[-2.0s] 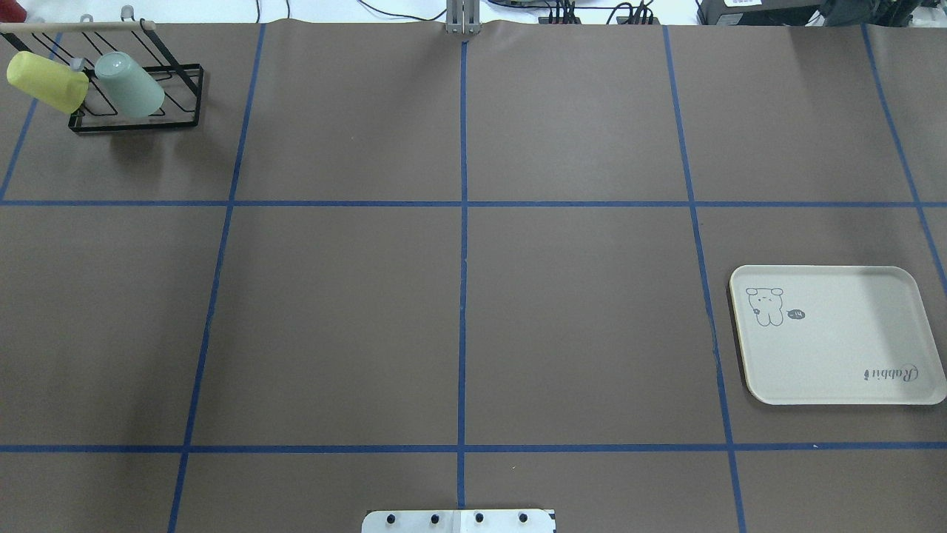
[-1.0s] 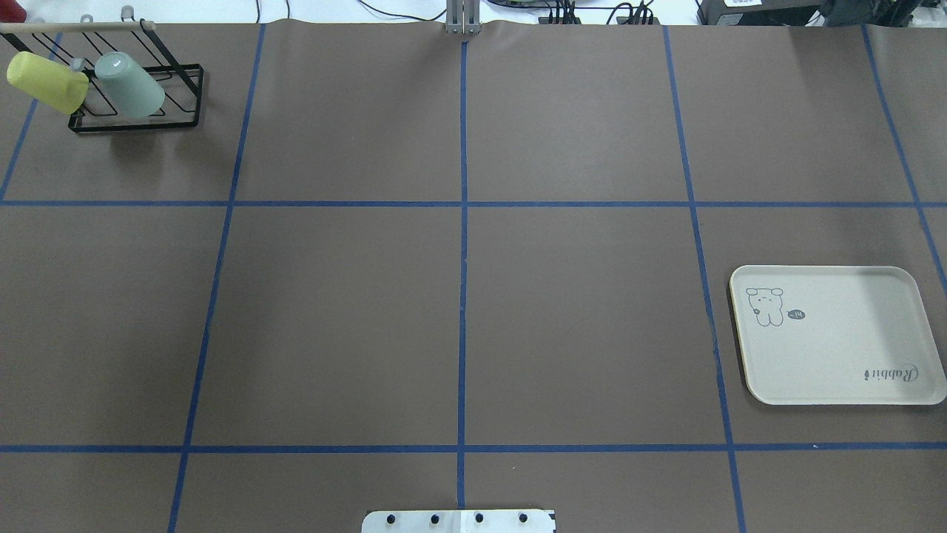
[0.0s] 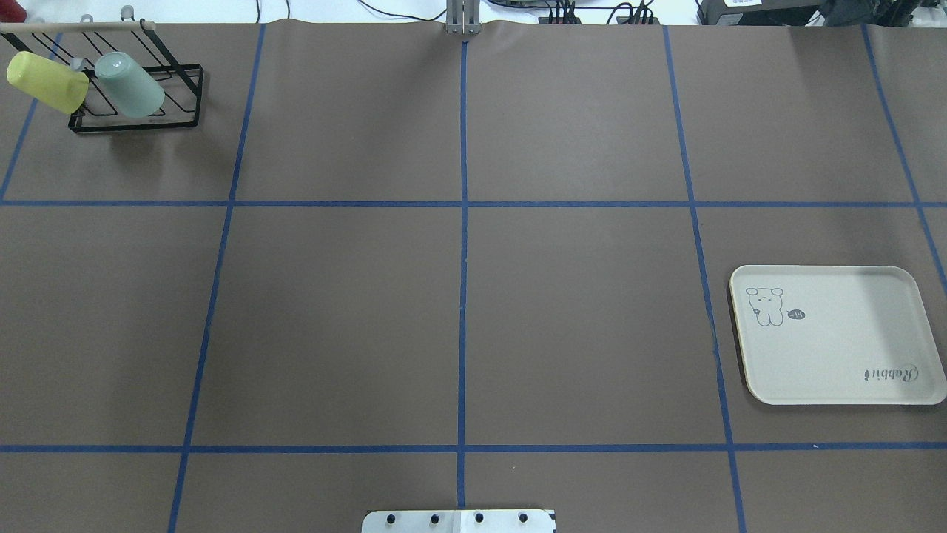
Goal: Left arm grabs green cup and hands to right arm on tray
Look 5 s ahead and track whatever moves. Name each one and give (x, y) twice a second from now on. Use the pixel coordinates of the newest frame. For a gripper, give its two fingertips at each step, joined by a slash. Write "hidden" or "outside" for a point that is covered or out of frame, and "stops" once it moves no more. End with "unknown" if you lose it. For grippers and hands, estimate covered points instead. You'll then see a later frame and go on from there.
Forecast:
robot's left gripper: outside outside/(27, 97) (6, 82)/(72, 81) (51, 84)/(115, 81) (71, 74)/(131, 70) (84, 65)/(143, 61) (91, 70)/(148, 67) (95, 78)/(152, 76) stops

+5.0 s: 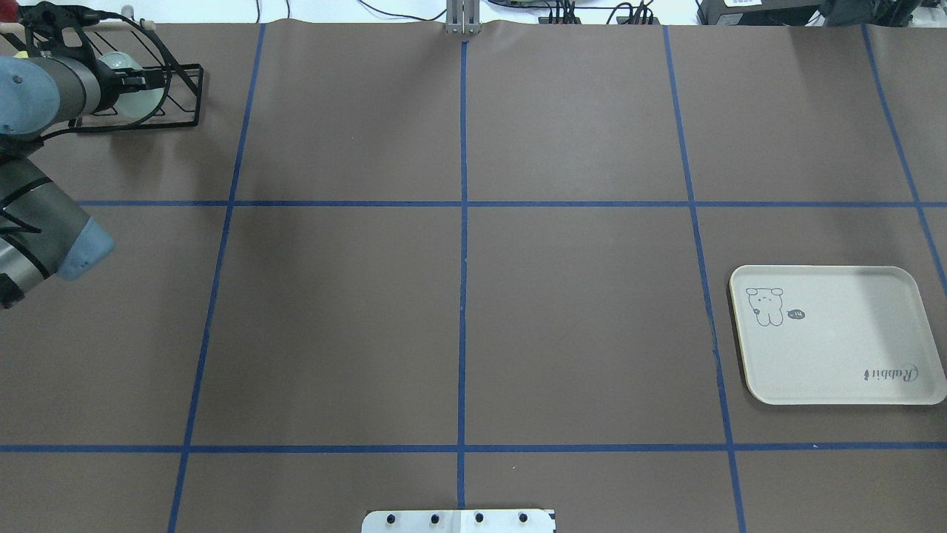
pale green cup: (129, 84) (131, 84) (132, 84) (129, 78) (121, 64) (107, 48) (94, 34) (80, 17) (100, 6) (151, 5) (205, 32)
robot's left gripper: (98, 79)/(153, 77) (102, 75)/(156, 73) (102, 72)/(152, 71) (105, 70)/(147, 68) (91, 49)/(133, 47) (88, 37)/(130, 34) (74, 24)/(118, 22) outside outside outside (178, 25)/(209, 2)

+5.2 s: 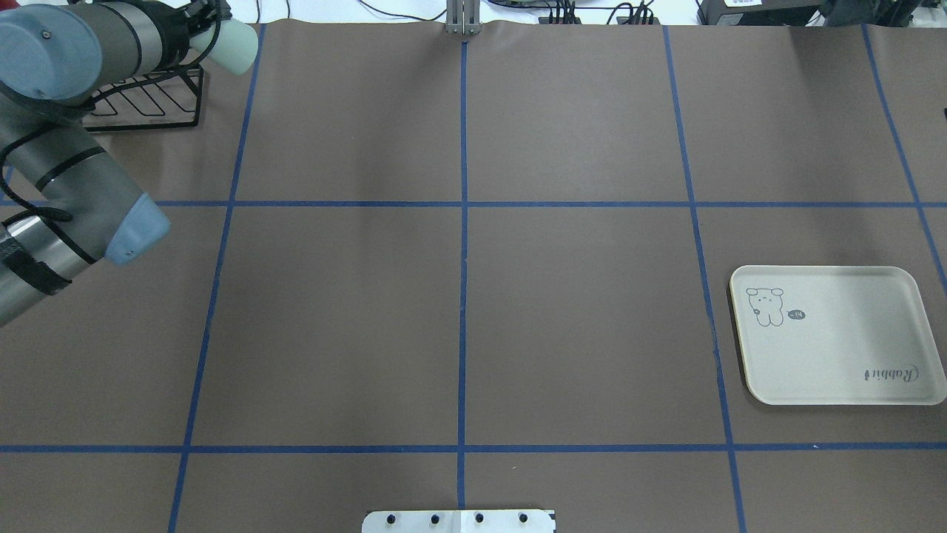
pale green cup: (223, 43) (279, 65) (343, 83) (400, 87) (428, 108) (451, 133) (464, 138) (468, 129) (475, 127) (485, 138) (496, 149)
robot's left gripper: (194, 36)/(224, 11) (253, 65)/(278, 34) (319, 90)/(340, 53) (383, 99)/(400, 54) (416, 125)/(432, 75) (438, 161)/(456, 107) (454, 161)/(463, 99) (460, 158)/(465, 94) (466, 159)/(470, 94) (481, 181)/(487, 117) (495, 188)/(502, 124)
robot's right gripper: outside (822, 82)/(866, 91) (725, 75)/(759, 97) (671, 94)/(698, 118) (638, 115)/(657, 132) (602, 145)/(614, 157) (584, 151)/(593, 162) (568, 143)/(577, 155) (559, 145)/(567, 156) stops

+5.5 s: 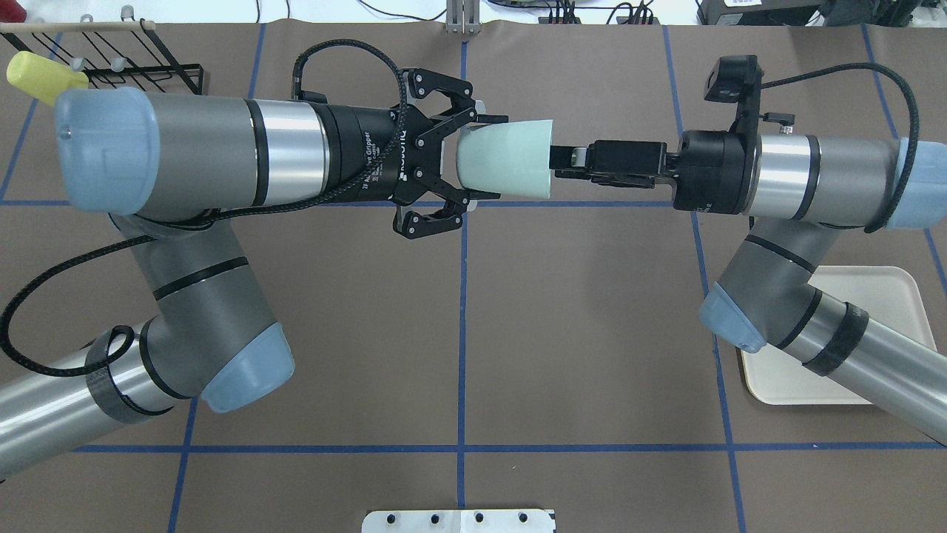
pale green cup: (506, 158) (508, 162) (510, 165) (512, 167) (512, 167) (512, 167) (512, 167) (509, 166) (503, 163) (510, 155) (528, 139)
robot's left gripper: (496, 188)/(503, 124) (500, 192)/(507, 128) (502, 196)/(509, 132) (501, 196)/(509, 133) (501, 197)/(508, 134) (501, 196)/(509, 133) (501, 196)/(508, 133) (501, 196)/(508, 134) (493, 208)/(503, 121) stops
robot's right gripper: (548, 156)/(557, 166) (537, 159)/(545, 167) (531, 159)/(538, 167) (528, 161)/(534, 166) (528, 162)/(533, 166) (528, 162)/(532, 165) (529, 163)/(531, 166) (529, 166)/(530, 167) (529, 166)/(530, 166) (532, 162)/(532, 162) (546, 151)/(546, 151)

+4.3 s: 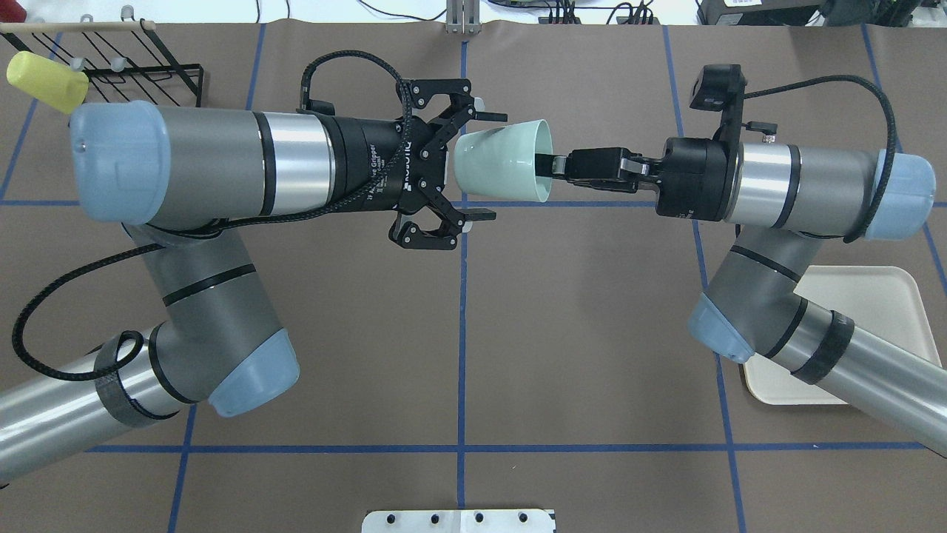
pale green cup: (503, 161) (521, 145) (554, 119) (617, 92) (675, 98) (742, 115) (803, 158) (856, 224) (873, 275) (866, 303) (867, 314)
robot's left gripper: (492, 208)/(503, 121) (490, 205)/(500, 117) (486, 201)/(498, 115) (465, 194)/(495, 122) (407, 150)/(455, 100) (325, 100)/(385, 69) (246, 75)/(314, 59) (158, 90)/(229, 88) (88, 97)/(160, 98) (72, 96)/(145, 97) (71, 96)/(144, 98)
robot's right gripper: (530, 164)/(530, 164) (538, 156)/(538, 157) (573, 121)/(573, 122) (640, 96)/(641, 96) (698, 92)/(699, 91) (762, 101)/(764, 100) (830, 152)/(832, 151) (892, 220)/(894, 219) (886, 264)/(888, 263) (880, 291)/(881, 289) (881, 300)/(883, 298)

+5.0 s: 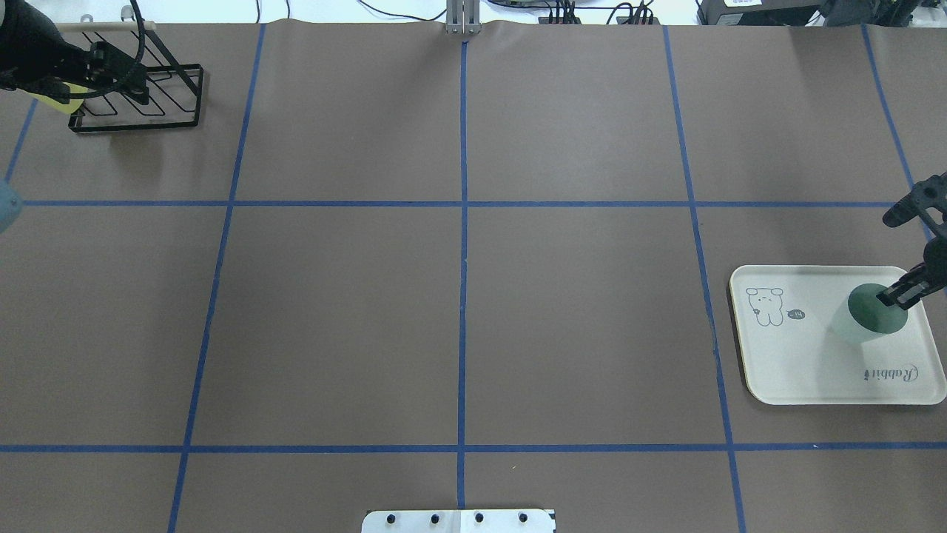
robot's left gripper: (71, 96)/(144, 98) (68, 100)/(141, 101) (59, 105)/(132, 106) (26, 106)/(101, 109) outside outside outside outside outside outside outside
robot's right gripper: (881, 300)/(883, 299) (877, 305)/(881, 301) (869, 303)/(898, 278) (914, 275)/outside outside outside outside outside outside stops

